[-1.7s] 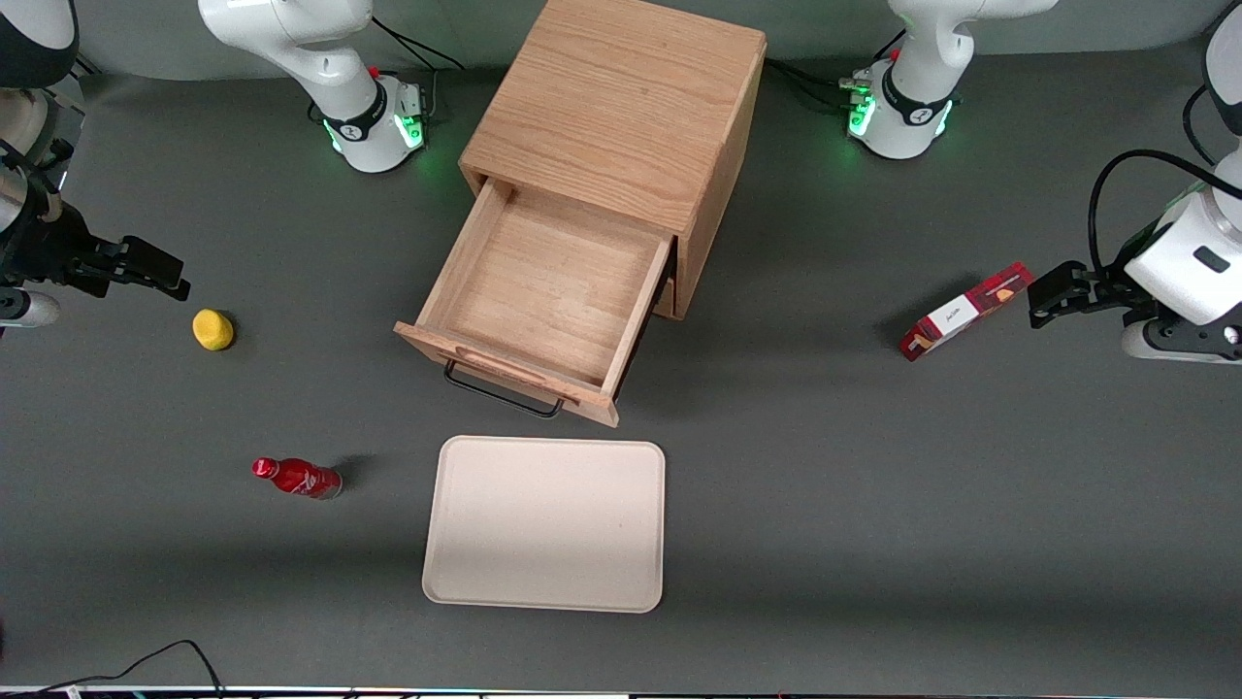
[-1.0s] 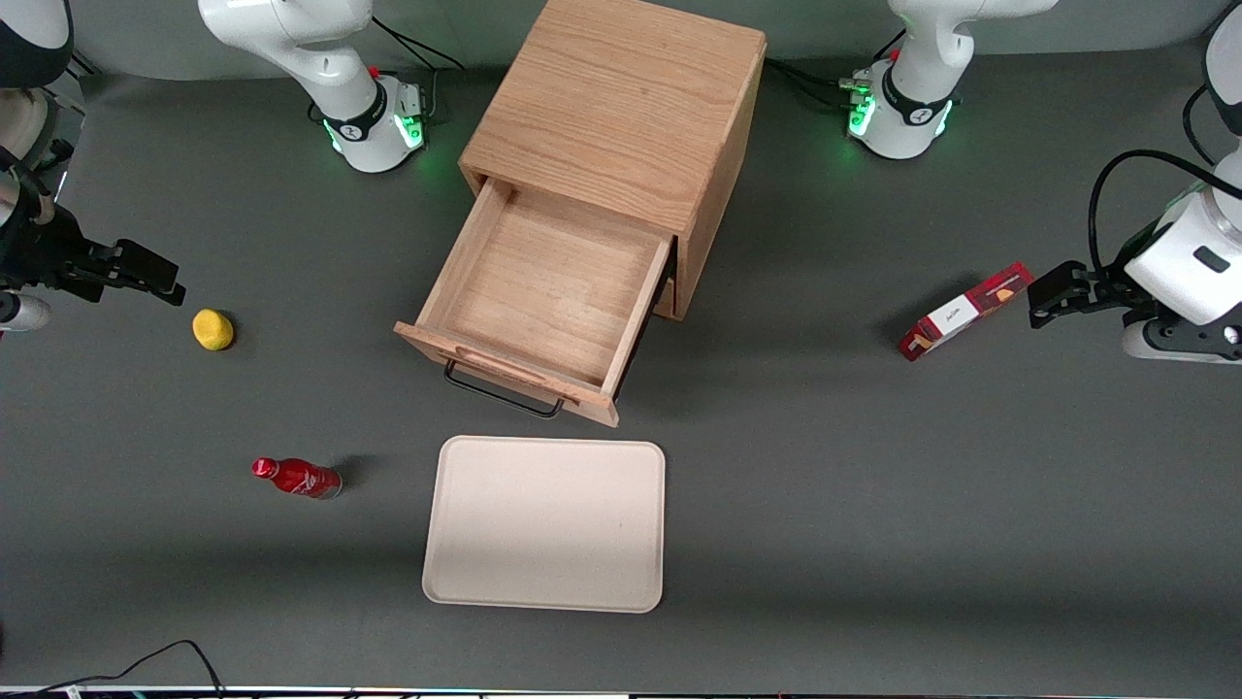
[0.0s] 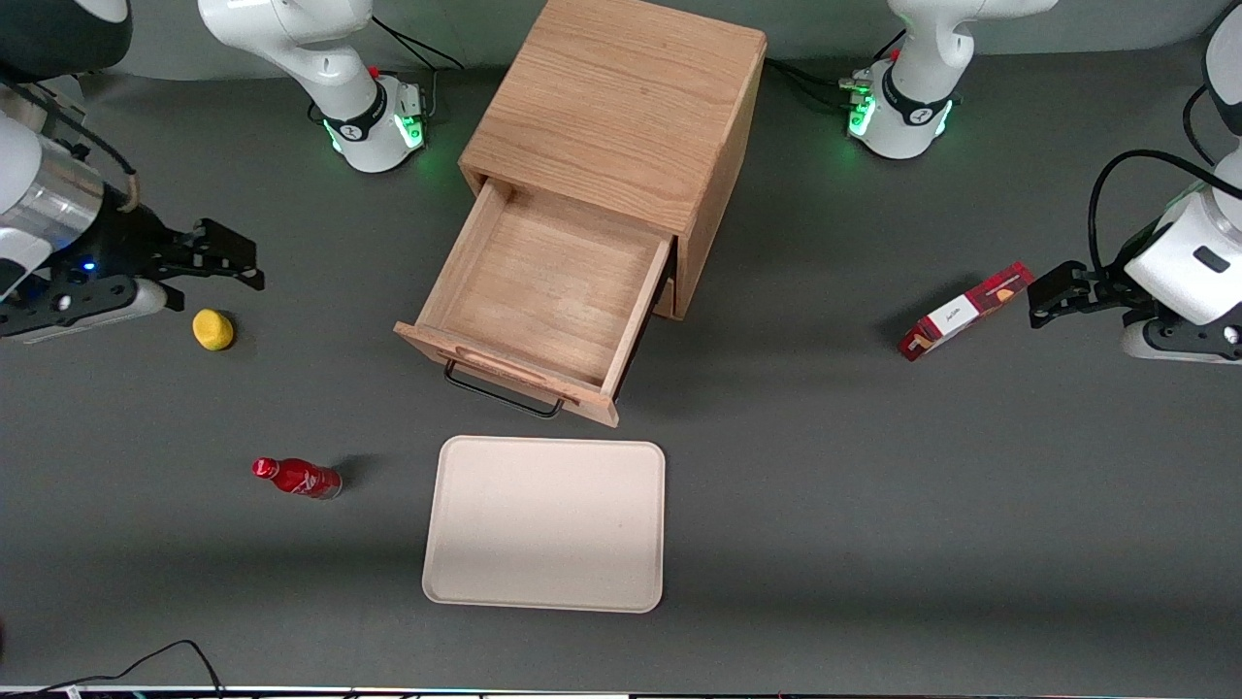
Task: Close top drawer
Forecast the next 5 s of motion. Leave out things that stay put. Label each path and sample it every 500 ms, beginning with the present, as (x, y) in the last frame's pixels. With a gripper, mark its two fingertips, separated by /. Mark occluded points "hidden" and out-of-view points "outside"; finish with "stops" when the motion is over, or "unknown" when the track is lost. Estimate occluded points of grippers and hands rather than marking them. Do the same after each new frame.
gripper: (186, 303)/(260, 284) (258, 334)/(325, 288) (296, 398)/(343, 330) (344, 426)/(379, 358) (386, 448)/(416, 383) (428, 456)/(454, 393) (450, 456)/(474, 394) (468, 448)/(493, 390) (469, 446)/(497, 389) (473, 438)/(501, 384) (489, 422)/(518, 370)

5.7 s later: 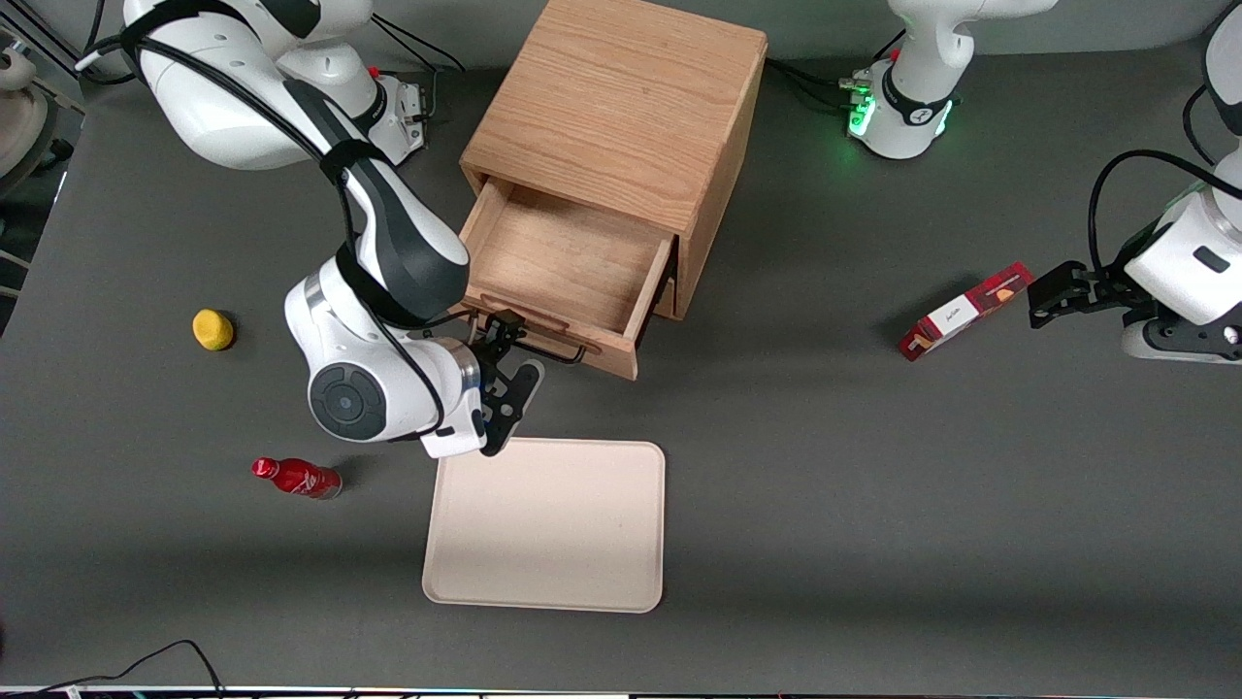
wooden top drawer: (565, 252) (573, 236) (581, 219) (589, 201) (597, 186) (604, 173) stops
gripper: (492, 384)/(520, 332) (500, 363)/(527, 311) (510, 345)/(537, 293) (522, 322)/(549, 270) (524, 305)/(551, 253) (530, 290)/(559, 241) (541, 278)/(571, 229) (541, 277)/(571, 228) (526, 249)/(560, 194) (397, 167)/(463, 129) (213, 173)/(288, 171)

